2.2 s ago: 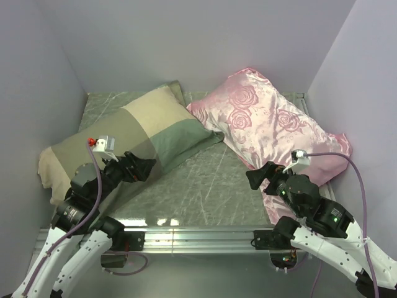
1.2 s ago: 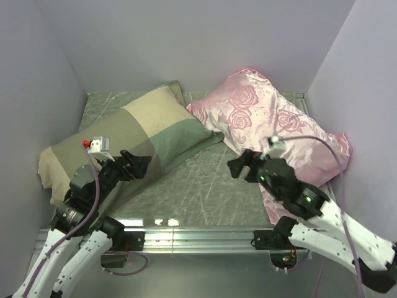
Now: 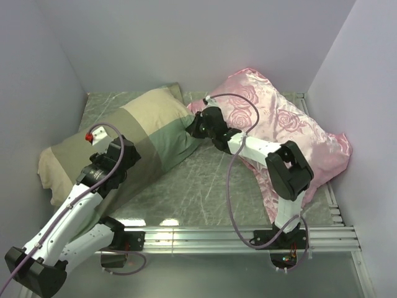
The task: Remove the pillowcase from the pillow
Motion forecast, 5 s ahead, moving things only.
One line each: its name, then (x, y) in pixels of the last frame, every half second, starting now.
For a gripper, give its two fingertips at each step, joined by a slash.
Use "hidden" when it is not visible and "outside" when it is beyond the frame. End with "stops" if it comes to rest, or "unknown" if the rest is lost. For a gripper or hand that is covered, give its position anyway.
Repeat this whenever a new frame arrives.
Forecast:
green and blue patchwork pillowcase: (123, 151) (138, 150) (149, 149) (158, 146) (163, 142) (161, 153) (158, 168) (164, 160) (163, 154) (158, 150) (158, 150)
robot's left gripper: (114, 164)/(131, 152) (117, 156)/(138, 145) (134, 133)/(155, 132) (130, 150)/(151, 151) (139, 157)/(159, 158) (137, 146)/(137, 146) (144, 121)/(144, 121) (148, 104)/(165, 103) (170, 133)/(190, 137) (180, 146)/(196, 150) (182, 146)/(192, 149)
robot's right gripper: (187, 130)/(187, 130) (192, 125)/(192, 125) (210, 125)/(210, 125) (210, 105)/(210, 105) (212, 106)/(212, 106) (230, 108)/(230, 108) (218, 120)/(218, 120) (208, 125)/(222, 127) (222, 101)/(240, 106) (216, 143)/(232, 145) (211, 144)/(226, 146)

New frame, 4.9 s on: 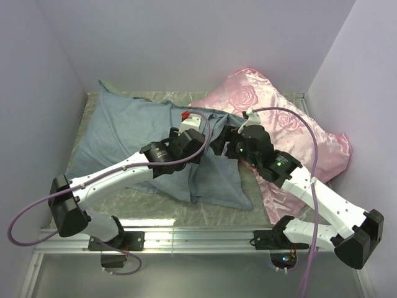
white pillow: hidden hidden (163, 149) (166, 150) (167, 151) (167, 151) (169, 152) stops
robot's left gripper: (180, 147)/(196, 150) (181, 143)/(181, 143) (163, 143)/(163, 143) (165, 145)/(165, 145) (173, 147)/(173, 147) (174, 148)/(174, 148) (176, 147)/(176, 147) (180, 147)/(198, 151) (200, 164)/(220, 172) (204, 181)/(218, 188) (214, 171)/(214, 171)
robot's right gripper: (211, 144)/(226, 145) (199, 143)/(214, 144) (211, 144)/(211, 144) (252, 162)/(252, 162) (239, 159)/(249, 164) (216, 175)/(226, 177) (227, 202)/(227, 202) (222, 200)/(222, 200) (224, 200)/(224, 200) (226, 201)/(226, 201) (227, 195)/(227, 195)

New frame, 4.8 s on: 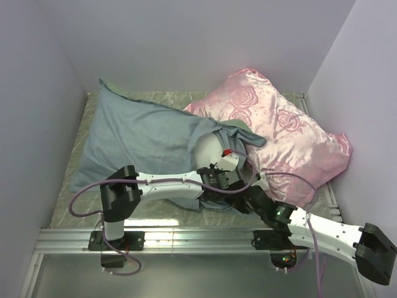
green and blue patchwork pillowcase: (163, 151) (170, 148) (164, 149) (156, 151) (155, 151) (156, 152) (156, 153) (152, 153) (148, 152) stops
white pillow: (169, 153) (175, 149) (169, 155) (163, 160) (163, 160) (165, 162) (164, 162) (163, 163) stops
robot's left gripper: (211, 179)/(211, 179) (212, 148)/(212, 148) (184, 176)/(184, 176) (184, 193)/(184, 193) (183, 193)/(183, 193) (179, 194)/(179, 194) (175, 191)/(178, 192) (175, 188)/(179, 189) (184, 171)/(200, 178) (193, 157)/(212, 165) (185, 149)/(196, 152)
robot's right gripper: (227, 200)/(227, 200) (226, 189)/(226, 189) (228, 181)/(229, 182) (230, 178)/(241, 182) (225, 173)/(231, 174) (256, 163)/(256, 163) (234, 172)/(235, 172) (225, 163)/(233, 165) (236, 156)/(248, 162) (222, 182)/(232, 188) (205, 190)/(213, 196)

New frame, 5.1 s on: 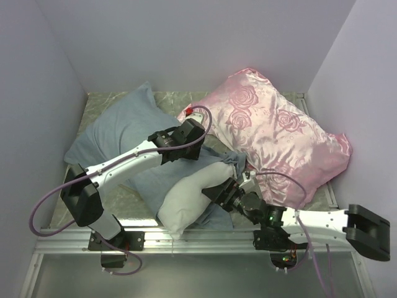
green and blue patchwork pillowcase: (148, 152) (146, 152) (166, 157) (179, 154) (204, 157) (210, 157) (210, 157) (209, 156) (189, 153) (182, 158) (240, 185)
white pillow: (163, 166) (161, 166) (189, 162) (200, 144) (222, 128) (229, 125) (228, 125) (226, 125) (221, 123) (229, 135) (270, 143)
robot's left gripper: (186, 150)/(196, 153) (188, 149)/(197, 152) (153, 116)/(171, 113) (138, 136)/(153, 132) (138, 142)/(153, 135) (160, 136)/(168, 132) (169, 147)/(176, 142) (168, 136)/(168, 136) (133, 126)/(133, 126) (95, 133)/(95, 133) (117, 131)/(120, 127)
robot's right gripper: (203, 190)/(212, 197) (203, 187)/(203, 187) (237, 160)/(237, 160) (240, 131)/(240, 131) (253, 92)/(253, 92) (254, 93)/(254, 93) (253, 91)/(253, 91) (253, 91)/(253, 91) (259, 96)/(259, 96) (270, 106)/(270, 106) (307, 98)/(307, 98)

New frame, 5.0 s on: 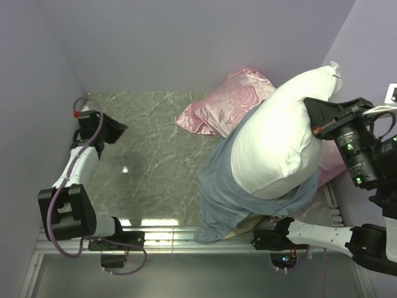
green and blue patchwork pillowcase: (244, 188) (236, 188) (215, 187) (203, 187) (200, 189) (200, 189) (199, 189) (199, 189) (198, 189) (198, 190) (197, 194)
white pillow: (273, 144) (257, 138) (241, 142) (242, 157) (244, 173) (244, 174) (241, 173) (239, 171) (239, 171) (238, 171) (235, 166)
robot's left gripper: (122, 132)/(125, 127) (162, 136)/(173, 133) (187, 127)/(194, 125) (191, 130)/(191, 130) (180, 129)/(187, 128) (184, 149)/(187, 154) (190, 145)/(192, 147) (185, 142)/(191, 147) (184, 143)/(188, 151) (194, 146)/(194, 146) (194, 149)/(194, 149)
robot's right gripper: (304, 97)/(304, 97) (269, 85)/(269, 85) (260, 101)/(260, 101) (268, 118)/(268, 118) (268, 142)/(268, 142) (268, 146)/(268, 146) (262, 144)/(262, 144) stops

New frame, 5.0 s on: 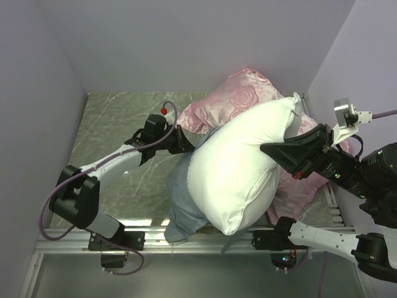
green and blue patchwork pillowcase: (197, 194) (198, 187) (170, 158) (166, 158) (170, 157) (171, 156) (171, 157) (173, 157) (146, 162) (124, 136) (121, 129)
white pillow: (236, 168) (230, 149) (214, 134) (212, 128) (209, 121) (208, 119) (208, 119) (210, 120) (198, 124) (181, 127) (189, 130)
robot's left gripper: (194, 148)/(194, 148) (180, 124)/(180, 124) (150, 85)/(150, 85) (152, 132)/(165, 128) (139, 151)/(152, 146) (152, 170)/(164, 167) (165, 170)/(165, 170) (152, 168)/(152, 168) (116, 126)/(116, 126) (137, 81)/(137, 81) (156, 105)/(156, 105)
robot's right gripper: (259, 143)/(259, 143) (255, 125)/(255, 125) (244, 109)/(244, 109) (251, 105)/(251, 105) (244, 94)/(244, 94) (242, 90)/(242, 90) (241, 90)/(241, 90) (250, 88)/(250, 88) (263, 98)/(263, 98) (231, 131)/(231, 131) (232, 139)/(239, 140)

